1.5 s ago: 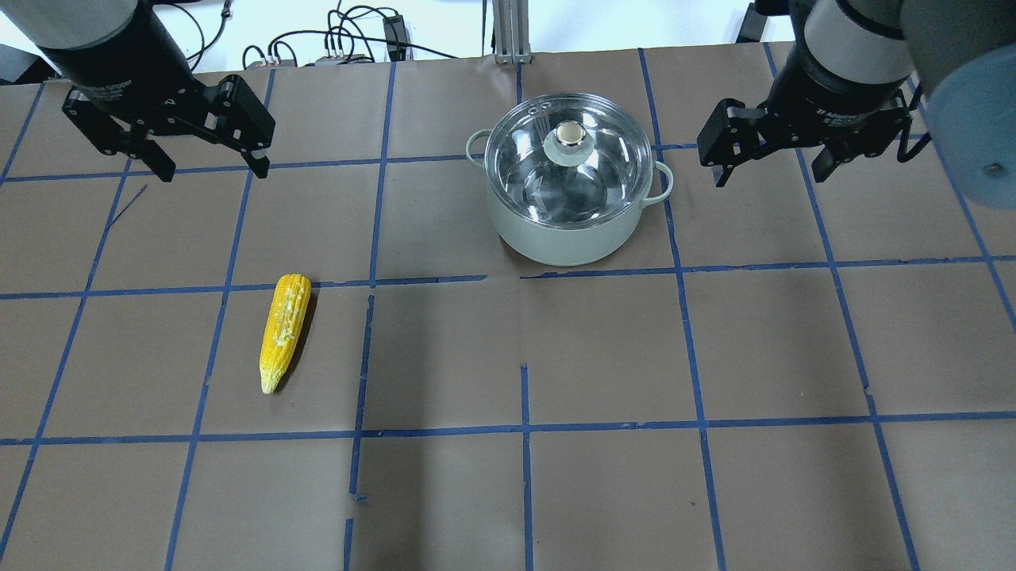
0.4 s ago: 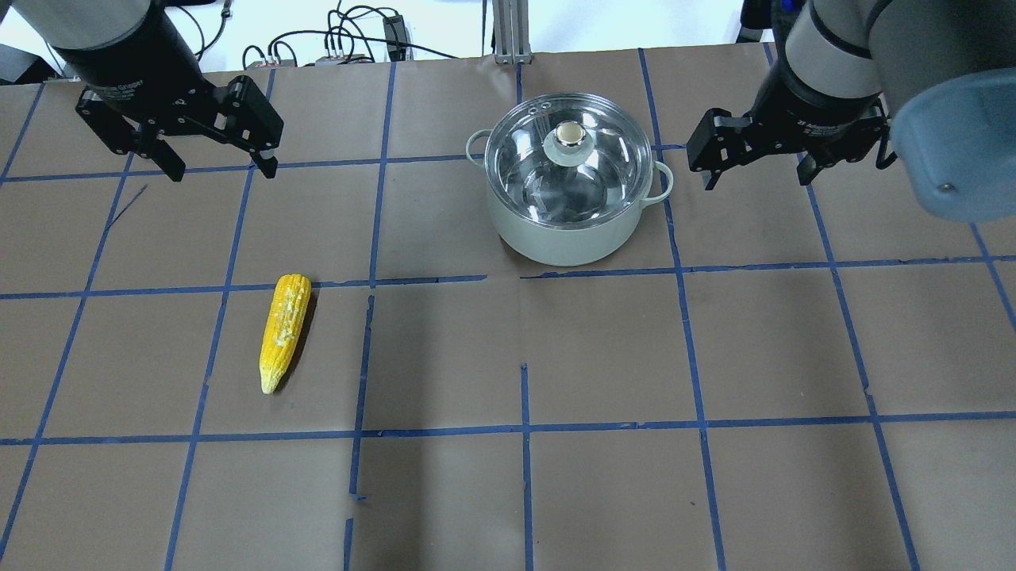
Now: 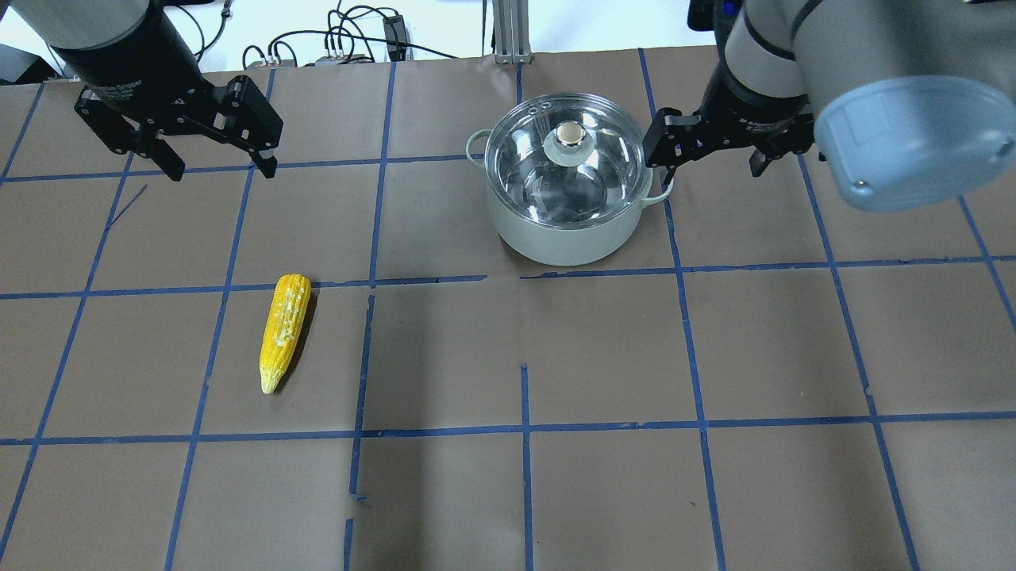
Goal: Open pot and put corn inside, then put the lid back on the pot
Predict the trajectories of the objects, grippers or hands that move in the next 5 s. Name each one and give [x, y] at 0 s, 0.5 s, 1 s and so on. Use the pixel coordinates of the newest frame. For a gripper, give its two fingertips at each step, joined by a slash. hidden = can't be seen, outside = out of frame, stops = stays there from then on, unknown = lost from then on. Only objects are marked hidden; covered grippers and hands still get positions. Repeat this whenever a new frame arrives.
glass pot lid: [568, 157] [568, 157] [568, 157] [569, 157] [571, 156] [573, 154] [575, 127] [686, 73] [833, 69] [860, 68] [852, 66]
robot's left gripper: [184, 174]/[270, 171] [184, 173]/[269, 170] [183, 174]/[268, 171] [181, 173]/[267, 170] [182, 175]/[267, 171] [183, 175]/[268, 172] [182, 174]/[267, 171] [181, 186]/[266, 184] [214, 205]/[283, 208] [226, 260]/[283, 262] [250, 301]/[302, 304]
robot's right gripper: [663, 177]/[744, 172] [590, 143]/[660, 137] [553, 134]/[614, 128] [543, 142]/[603, 136] [545, 146]/[600, 140] [556, 145]/[588, 141] [557, 114]/[590, 109] [671, 53]/[709, 45] [825, 45]/[865, 41] [845, 47]/[885, 45] [835, 50]/[873, 48]

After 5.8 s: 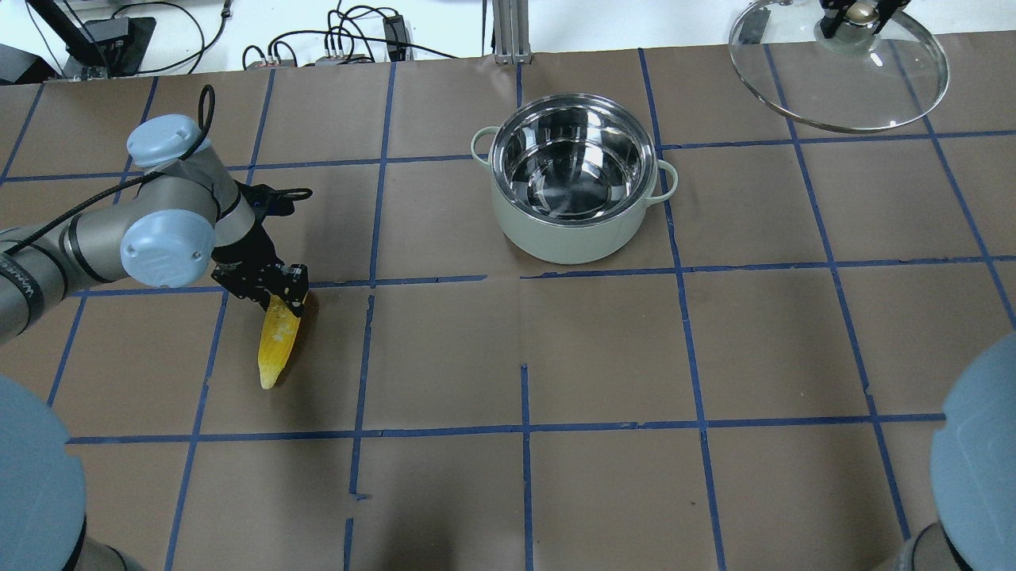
glass pot lid: [838, 62] [834, 63] [832, 63] [827, 66] [805, 72] [780, 79] [759, 84] [739, 89] [705, 99] [655, 121] [619, 139]
yellow corn cob: [281, 330] [295, 274] [379, 196] [490, 150] [530, 150] [552, 157] [561, 169] stops
robot's left gripper: [270, 309]/[301, 311] [285, 260]/[300, 260] [364, 169]/[381, 168] [490, 119]/[505, 119] [539, 135]/[553, 136] [549, 134]/[568, 135] [525, 128]/[582, 130] [467, 103]/[528, 103] [343, 85]/[412, 85] [255, 116]/[332, 115] [218, 170]/[300, 169]
robot's right gripper: [824, 37]/[864, 34] [819, 43]/[859, 40] [819, 40]/[859, 38] [813, 44]/[852, 42] [804, 48]/[843, 45] [772, 55]/[812, 53] [739, 62]/[779, 61] [728, 67]/[768, 66] [689, 77]/[727, 76] [635, 102]/[671, 102] [603, 120]/[639, 121]

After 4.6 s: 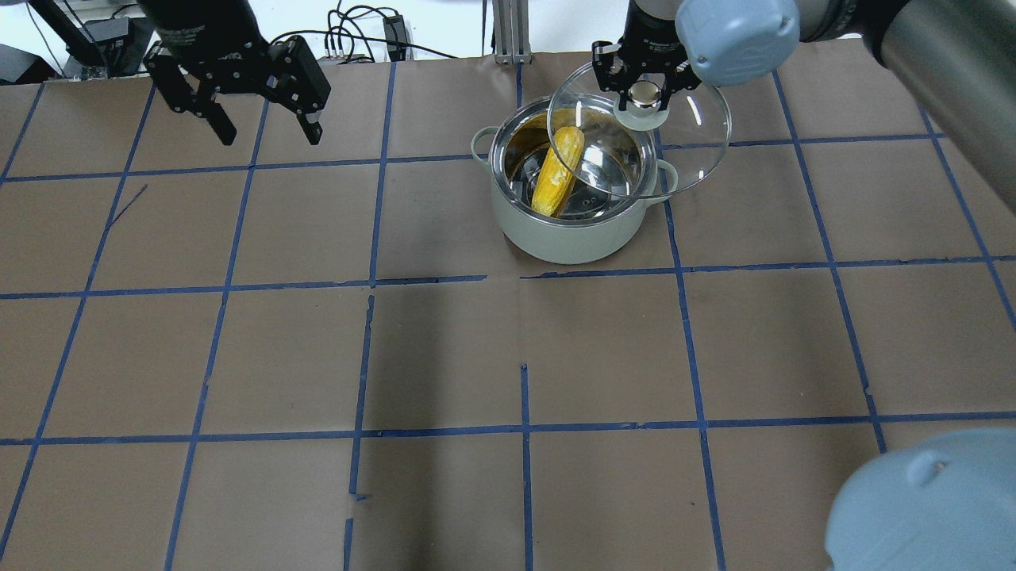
glass pot lid: [638, 128] [611, 144] [593, 151] [585, 154] [578, 156] stops
robot's left gripper: [237, 138]/[316, 137] [209, 175]/[293, 175] [226, 191]/[307, 190] [223, 177]/[303, 177] stops
robot's right gripper: [622, 107]/[658, 108] [594, 125]/[628, 126] [575, 132]/[609, 133] [569, 136]/[602, 137] [557, 141]/[589, 142] [555, 141]/[588, 142] [559, 141]/[593, 141] [550, 120]/[605, 118] [567, 95]/[632, 92] [643, 76]/[716, 67] [696, 120]/[776, 115]

